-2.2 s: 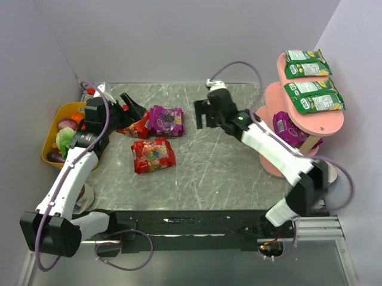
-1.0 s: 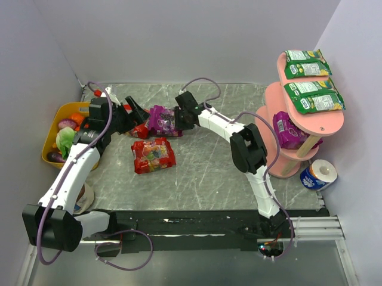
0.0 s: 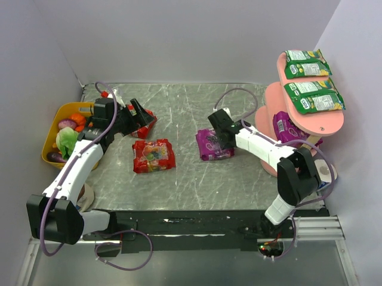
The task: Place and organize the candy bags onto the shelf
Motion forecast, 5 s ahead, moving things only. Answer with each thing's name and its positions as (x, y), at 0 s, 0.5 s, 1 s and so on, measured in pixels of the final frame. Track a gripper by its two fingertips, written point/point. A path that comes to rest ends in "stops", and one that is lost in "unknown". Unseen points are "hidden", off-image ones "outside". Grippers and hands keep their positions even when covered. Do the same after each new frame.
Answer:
purple candy bag: (215, 145) (217, 145) (217, 145) (217, 145) (217, 145) (217, 144) (218, 142) (220, 136) (236, 109) (260, 85) (270, 81)
robot's left gripper: (138, 126)/(154, 118) (139, 126)/(154, 119) (137, 124)/(153, 117) (136, 122)/(152, 115) (135, 121)/(151, 114) (133, 120)/(150, 113) stops
robot's right gripper: (227, 145)/(234, 143) (206, 133)/(224, 127) (202, 144)/(216, 139) (203, 150)/(211, 146) (200, 148)/(213, 144) (202, 148)/(210, 144) (207, 144)/(207, 144) (214, 131)/(214, 131) (232, 101)/(232, 101) (260, 77)/(260, 77) (276, 74)/(276, 74)

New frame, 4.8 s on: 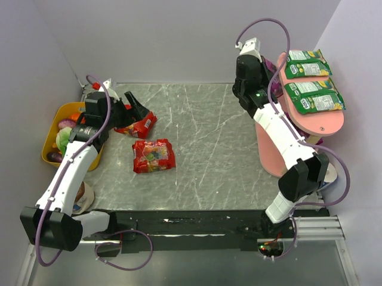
purple candy bag: (269, 80) (271, 83) (273, 92) (274, 93) (275, 95) (276, 96) (276, 96) (276, 94) stops
robot's right gripper: (273, 73)/(273, 73) (278, 78)/(278, 78) (271, 89)/(271, 89) (273, 89)/(273, 89) (267, 93)/(274, 91) (263, 93)/(276, 90) (264, 88)/(270, 87) (270, 86)/(270, 86) (277, 83)/(277, 83) (260, 89)/(275, 86) (219, 96)/(237, 89)

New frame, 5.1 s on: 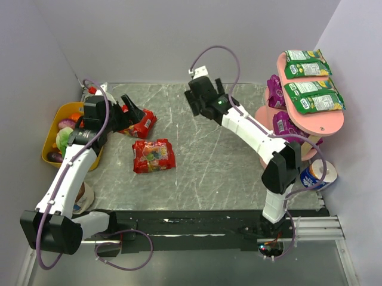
red candy bag: (153, 155) (153, 155) (153, 155) (155, 156) (166, 157) (172, 157) (172, 155) (187, 152) (234, 143) (241, 148) (230, 153)
robot's left gripper: (127, 121)/(144, 113) (127, 128)/(144, 120) (130, 150)/(146, 141) (135, 164)/(148, 157) (153, 164)/(163, 160) (157, 163)/(167, 160) (157, 162)/(167, 159) (150, 138)/(164, 134) (144, 122)/(160, 118) stops
robot's right gripper: (200, 106)/(220, 99) (167, 152)/(182, 147) (161, 156)/(173, 153) (172, 157)/(180, 156) (173, 151)/(186, 150) (175, 152)/(187, 153) (177, 153)/(177, 153) (195, 147)/(195, 147) (242, 134)/(242, 134) (239, 146)/(239, 146) (213, 164)/(226, 155)

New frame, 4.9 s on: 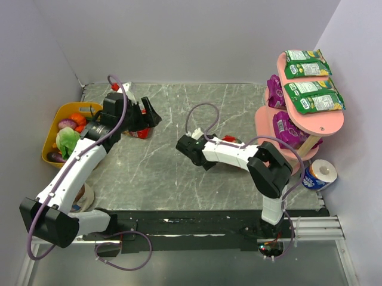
red candy bag: (231, 152) (222, 161) (221, 162) (221, 163) (221, 163) (220, 161) (221, 161) (242, 153) (255, 148) (268, 148) (276, 152)
robot's right gripper: (216, 162)/(228, 153) (198, 166)/(214, 158) (202, 160)/(217, 154) (199, 168)/(213, 161) (201, 166)/(214, 159) (208, 164)/(209, 163) (212, 162)/(212, 162) (239, 148)/(239, 148) (257, 141)/(257, 141) (271, 144)/(271, 144) (271, 149)/(271, 149)

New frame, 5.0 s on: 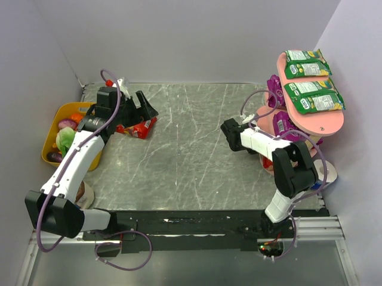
red candy bag: (134, 122) (134, 122) (134, 122) (134, 122) (134, 122) (134, 122) (134, 122) (139, 124) (163, 136) (188, 148) (196, 152)
robot's left gripper: (140, 120)/(157, 113) (140, 121)/(157, 114) (140, 122)/(157, 115) (138, 122)/(155, 115) (135, 121)/(153, 113) (129, 118)/(147, 111) (128, 118)/(146, 110) (127, 117)/(146, 110) (130, 128)/(149, 121) (137, 137)/(154, 130) (138, 140)/(155, 132)
robot's right gripper: (271, 149)/(271, 149) (273, 149)/(273, 149) (262, 149)/(272, 147) (237, 147)/(253, 143) (183, 128)/(200, 130) (153, 133)/(166, 140) (145, 128)/(152, 135) (150, 134)/(150, 134) (172, 137)/(172, 137) (214, 157)/(214, 157) (210, 137)/(228, 134)

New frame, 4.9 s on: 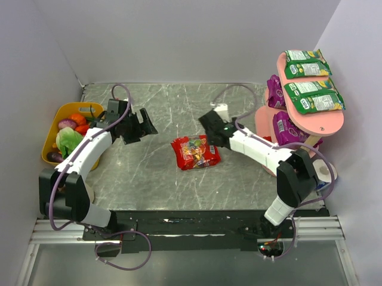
red candy bag: (196, 152) (196, 152) (196, 152) (197, 152) (198, 152) (213, 141) (227, 120) (245, 109) (254, 111) (256, 118) (263, 120)
robot's left gripper: (140, 140)/(156, 132) (112, 110)/(131, 100) (109, 109)/(129, 98) (114, 111)/(134, 100) (116, 111)/(135, 101) (120, 113)/(139, 103) stops
robot's right gripper: (216, 139)/(233, 136) (184, 147)/(200, 140) (169, 158)/(183, 149) (177, 157)/(184, 153) (183, 154)/(183, 154) (201, 137)/(201, 137) (229, 110)/(229, 110) (250, 99)/(250, 99) (260, 103)/(260, 103) (253, 114)/(253, 114) (258, 118)/(258, 118)

